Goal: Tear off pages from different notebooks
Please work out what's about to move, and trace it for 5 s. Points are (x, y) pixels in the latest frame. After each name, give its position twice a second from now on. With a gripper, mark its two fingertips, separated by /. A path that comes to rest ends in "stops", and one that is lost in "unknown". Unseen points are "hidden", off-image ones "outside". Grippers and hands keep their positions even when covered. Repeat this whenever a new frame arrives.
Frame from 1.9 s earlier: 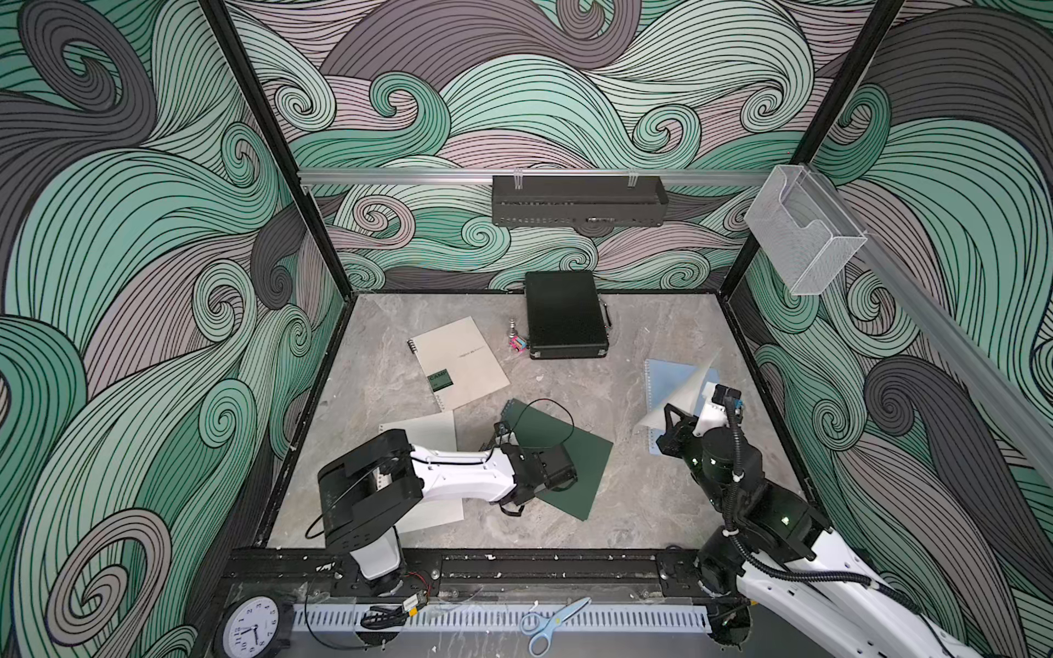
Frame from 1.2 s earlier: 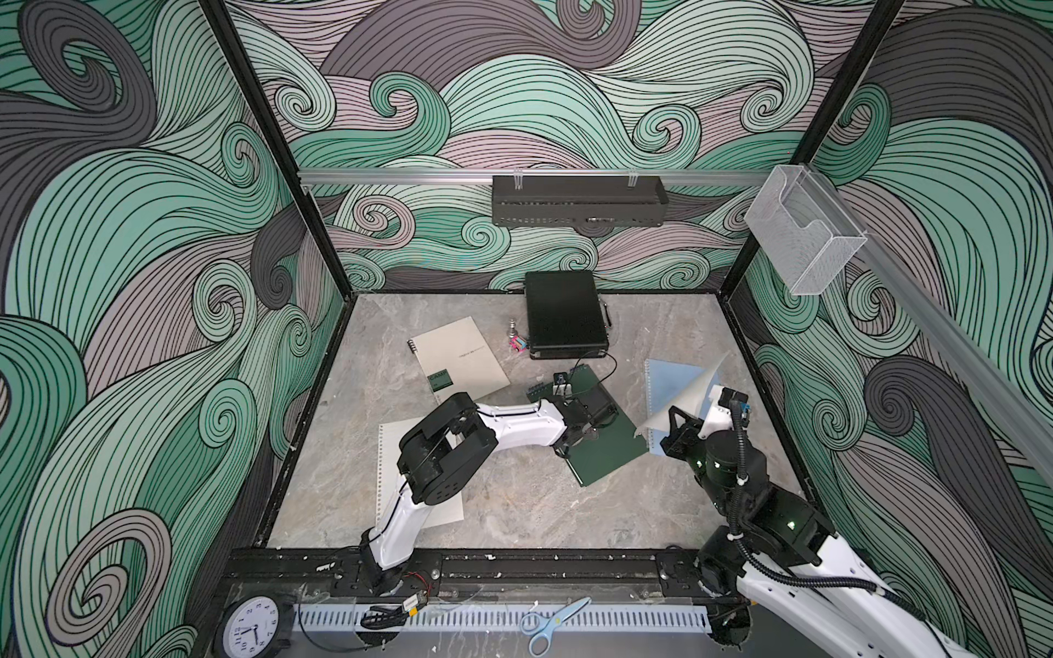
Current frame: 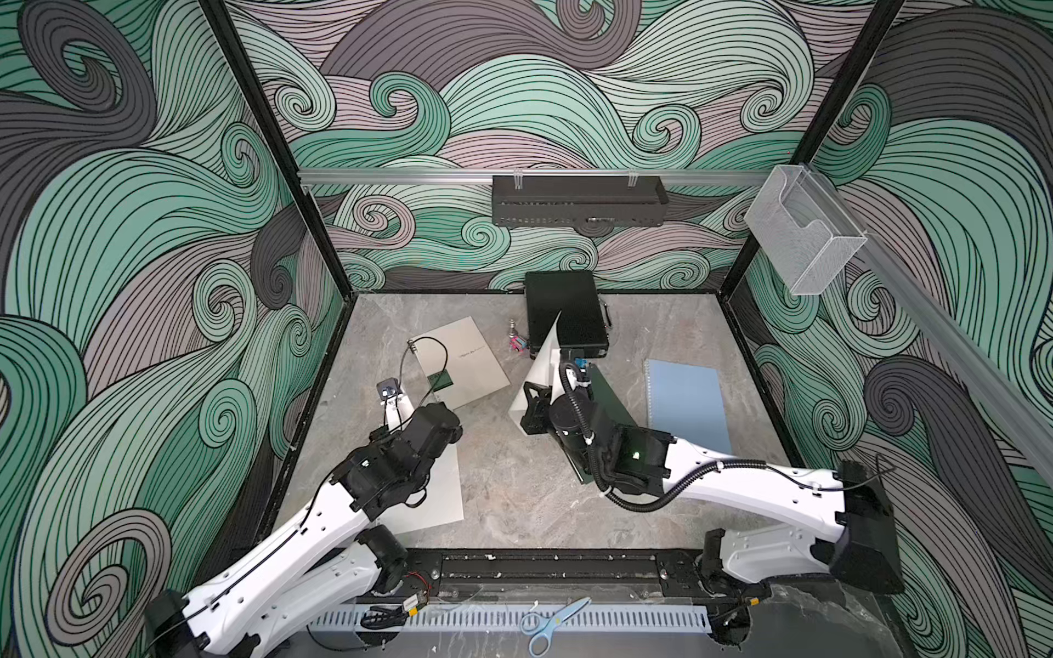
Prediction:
white notebook page: (538, 372) (522, 398) (517, 438) (511, 445) (508, 450) (507, 452) (506, 454) (503, 461) stops
robot's left gripper: (395, 426)/(439, 407) (363, 448)/(409, 425) (360, 450)/(405, 426) stops
robot's right gripper: (526, 384)/(527, 384) (508, 402)/(508, 402) (531, 452)/(533, 453) (498, 463)/(529, 474) (468, 467)/(507, 476) (501, 425)/(539, 426) (511, 452)/(548, 447) (503, 476)/(542, 475) (491, 457)/(516, 453) (483, 445)/(498, 442) (492, 444)/(508, 443)

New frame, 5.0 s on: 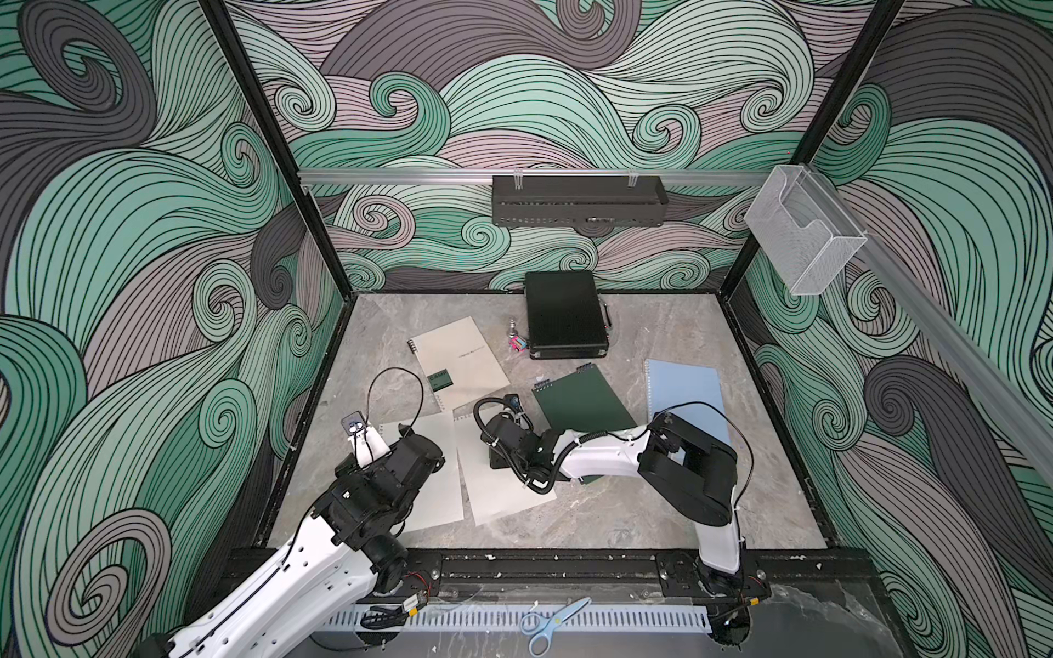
dark green notebook: (589, 423) (589, 423) (587, 423) (577, 426) (569, 428) stops
robot's left gripper: (356, 455)/(400, 429) (357, 454)/(402, 429) (361, 453)/(406, 429) (362, 452)/(408, 428) (363, 452)/(408, 428) (388, 443)/(431, 421) (463, 409)/(505, 393) (474, 401)/(516, 386) (493, 397)/(535, 383) (543, 403)/(581, 397) (593, 403)/(630, 400)
robot's right gripper: (492, 444)/(508, 443) (533, 395)/(564, 396) (613, 397)/(643, 408) (598, 401)/(623, 412) (580, 412)/(605, 422) (633, 387)/(665, 401) (692, 410)/(726, 436) (698, 418)/(725, 451) (680, 393)/(700, 423) (685, 404)/(709, 437) (702, 383)/(722, 418)

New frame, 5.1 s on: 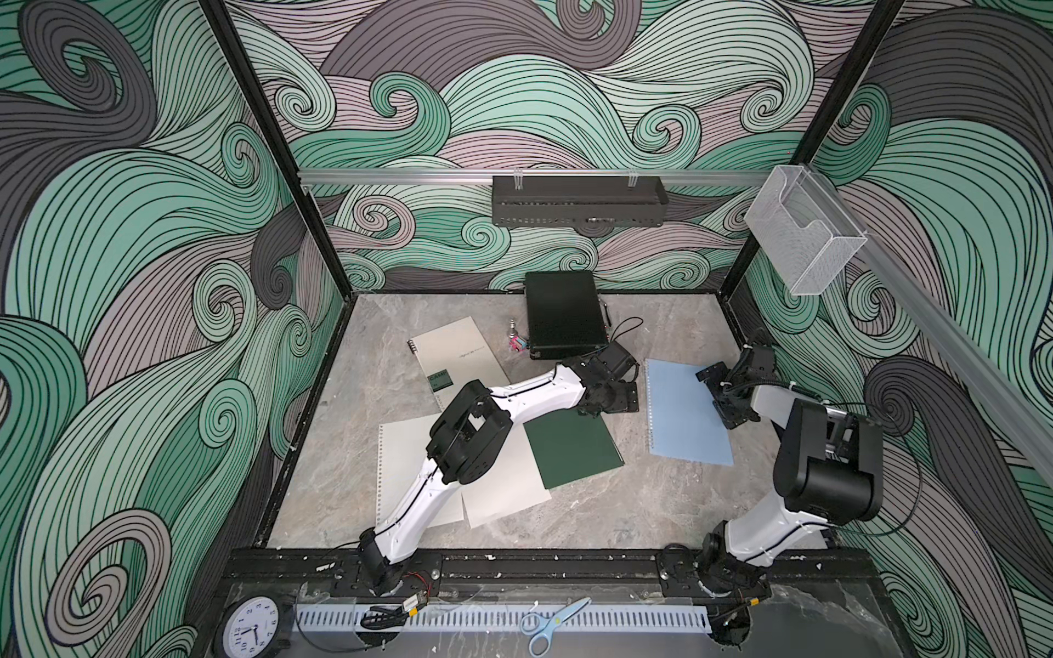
light blue spiral notebook: (686, 411) (686, 411) (686, 411) (679, 413) (654, 418) (651, 419) stops
robot's left gripper: (597, 407)/(635, 404) (606, 412)/(643, 408) (620, 414)/(656, 409) (624, 415)/(659, 409) (615, 416)/(651, 411) (614, 416)/(649, 411) (613, 416)/(649, 411) (608, 420)/(644, 416) (605, 424)/(642, 420) (608, 415)/(646, 412) (597, 403)/(637, 401)
robot's right gripper: (701, 378)/(721, 412) (684, 374)/(702, 406) (709, 387)/(728, 423) (693, 377)/(712, 410) (669, 389)/(690, 421) (669, 391)/(691, 423) (667, 388)/(686, 417) (669, 391)/(677, 404) (662, 383)/(669, 396) (666, 369)/(673, 381) (665, 375)/(676, 390)

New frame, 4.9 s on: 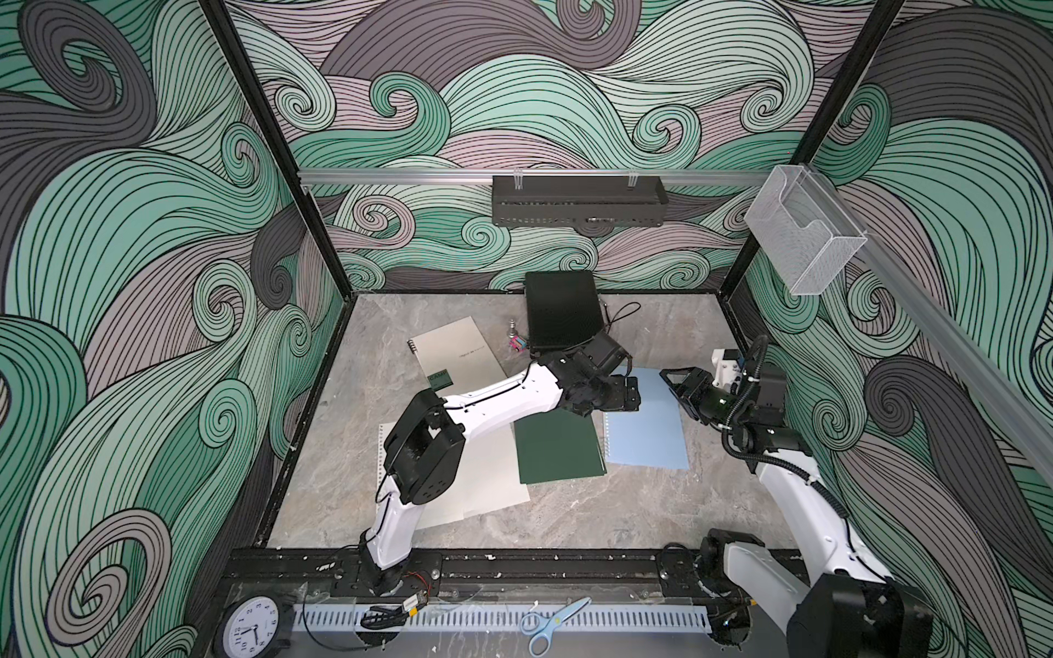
robot's left gripper: (599, 404)/(639, 402) (594, 418)/(633, 417) (600, 422)/(638, 421) (606, 423)/(644, 422) (606, 423)/(644, 422) (606, 423)/(643, 422) (606, 423)/(643, 422) (605, 423)/(643, 422) (607, 423)/(644, 422) (596, 418)/(634, 417) (577, 400)/(617, 399)
robot's right gripper: (662, 372)/(671, 385) (673, 395)/(688, 413) (672, 402)/(687, 422) (669, 402)/(681, 418) (675, 407)/(687, 425) (673, 406)/(680, 418) (670, 397)/(675, 406) (662, 391)/(669, 404) (653, 389)/(662, 400) (642, 389)/(651, 398) (631, 388)/(641, 396)

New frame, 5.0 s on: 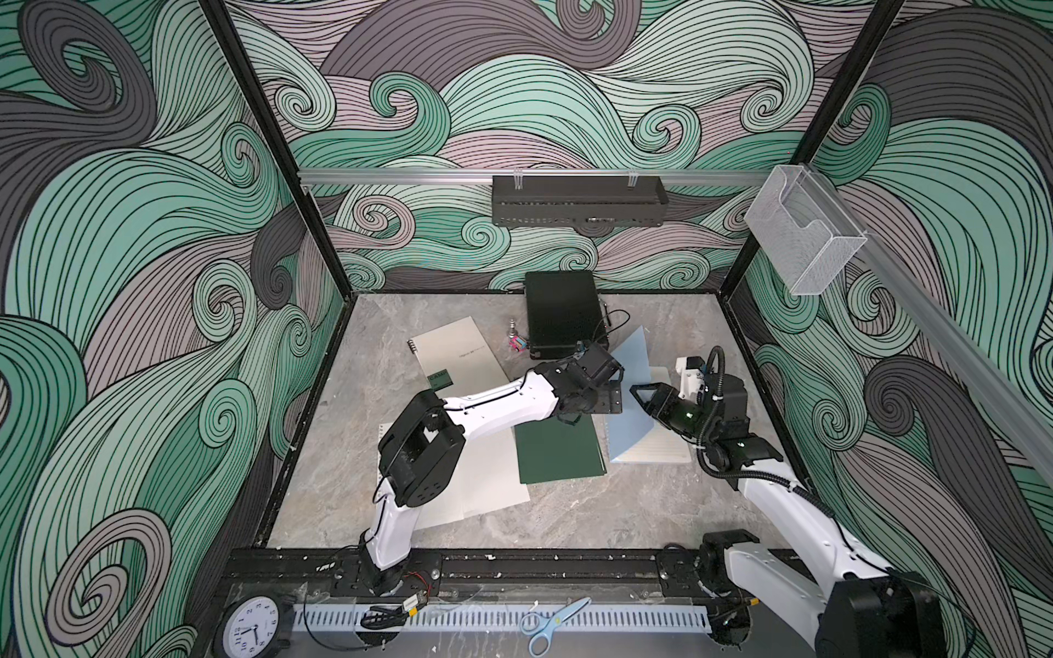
robot's left gripper: (577, 400)/(617, 399) (582, 368)/(624, 367) (588, 368)/(620, 367) (595, 370)/(596, 370) (591, 374)/(592, 374) (588, 376)/(597, 376) (591, 376)/(593, 376) (594, 370)/(595, 370) (610, 363)/(611, 363) stops
robot's right gripper: (631, 388)/(641, 396) (614, 387)/(624, 392) (600, 390)/(610, 394) (602, 395)/(615, 399) (622, 390)/(635, 396) (613, 389)/(630, 398) (630, 387)/(649, 398) (662, 397)/(684, 415) (690, 420)/(710, 440) (693, 425)/(712, 447) (681, 421)/(697, 441)

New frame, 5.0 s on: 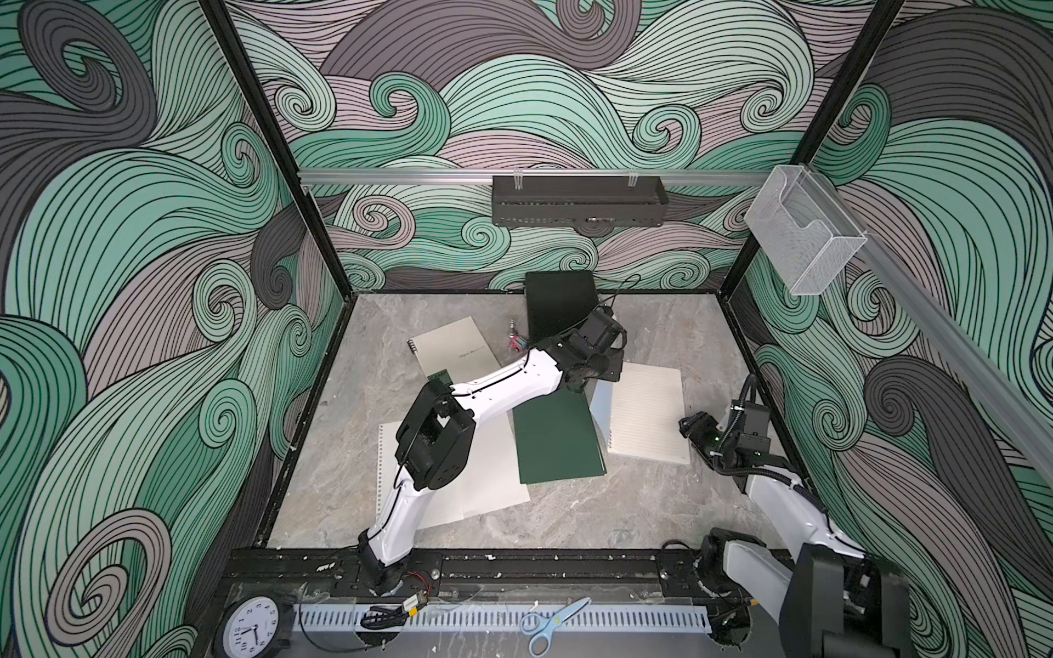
robot's right gripper: (681, 421)/(697, 441) (680, 422)/(694, 440) (678, 421)/(691, 437) (678, 425)/(687, 437) (679, 421)/(688, 432) (675, 418)/(683, 428) (669, 413)/(677, 424) (668, 410)/(676, 421) (672, 406)/(681, 418) stops

